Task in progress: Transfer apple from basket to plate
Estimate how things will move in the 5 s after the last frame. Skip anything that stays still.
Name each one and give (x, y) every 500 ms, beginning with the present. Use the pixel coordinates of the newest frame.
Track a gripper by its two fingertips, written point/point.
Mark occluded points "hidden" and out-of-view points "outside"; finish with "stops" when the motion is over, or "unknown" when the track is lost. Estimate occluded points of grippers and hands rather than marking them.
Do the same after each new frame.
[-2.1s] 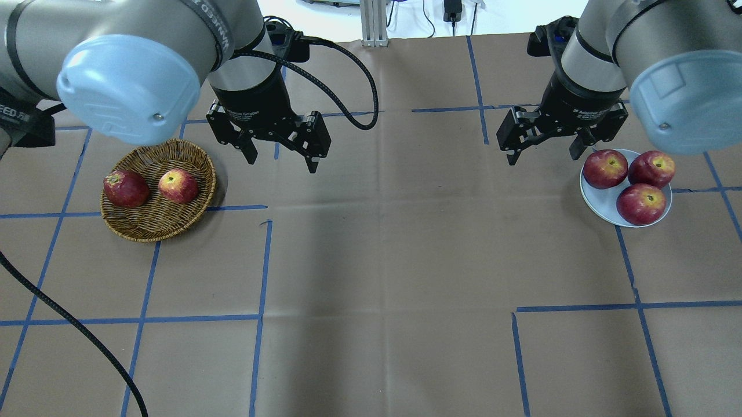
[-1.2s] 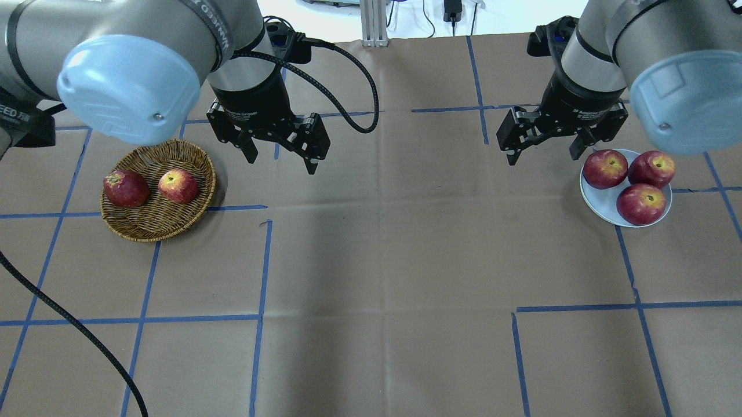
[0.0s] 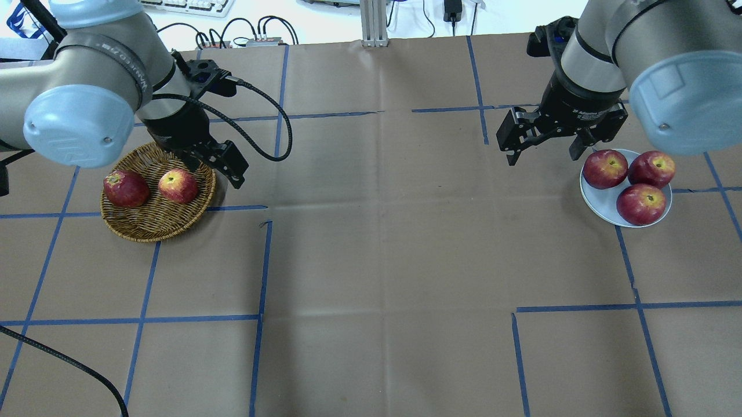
red-yellow apple: (177, 186) (177, 186) (177, 186) (177, 186) (177, 186) (178, 180) (185, 168) (218, 161) (306, 177) (376, 189) (384, 192)
robot's left gripper: (199, 169)/(241, 184) (163, 173)/(195, 190) (155, 169)/(184, 188) (154, 175)/(181, 195) (160, 187)/(181, 202) (166, 187)/(179, 196) (177, 172)/(191, 181) (251, 169)/(270, 175) (327, 194)/(348, 197) (373, 197)/(393, 200) (382, 199)/(402, 202)

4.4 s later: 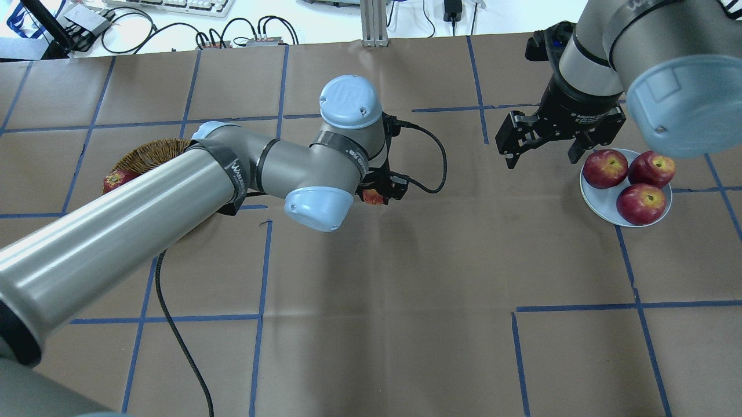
red-yellow apple: (374, 189) (382, 192) (390, 194) stops
robot's left gripper: (365, 197)/(386, 200) (382, 199)/(402, 202) (382, 200)/(402, 204) (379, 201)/(404, 205) (368, 192)/(409, 199) (341, 178)/(383, 188) (263, 166)/(311, 180) (185, 166)/(240, 181) (176, 168)/(233, 183) stops
robot's right gripper: (511, 163)/(569, 159) (511, 163)/(569, 159) (511, 163)/(569, 159) (511, 163)/(569, 159) (511, 163)/(569, 159) (511, 163)/(568, 159) (509, 162)/(566, 158) (476, 146)/(530, 144) (407, 156)/(456, 155) (379, 178)/(423, 177) (371, 190)/(412, 188)

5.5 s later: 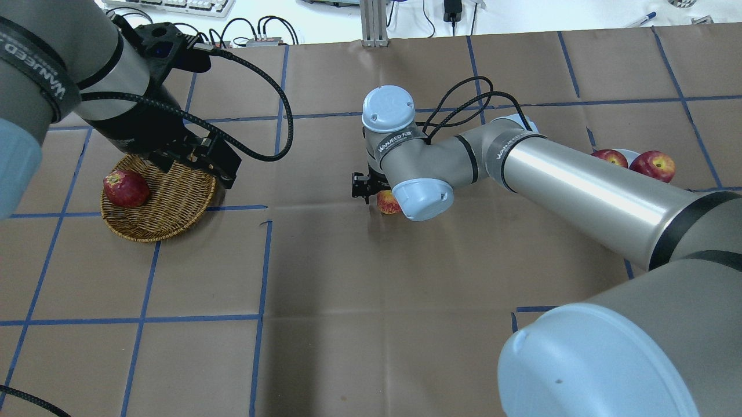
red-yellow apple: (392, 198) (390, 195) (412, 176) (486, 149) (571, 136) (639, 157) (653, 166) (649, 168) stops
robot's right gripper: (370, 199)/(409, 197) (378, 198)/(405, 197) (393, 176)/(418, 175) (482, 142)/(511, 141) (588, 140)/(617, 135) (636, 161)/(663, 155) (634, 169)/(660, 163) (631, 170)/(657, 164) (633, 153)/(676, 142) (597, 126)/(645, 114) (520, 143)/(574, 135)

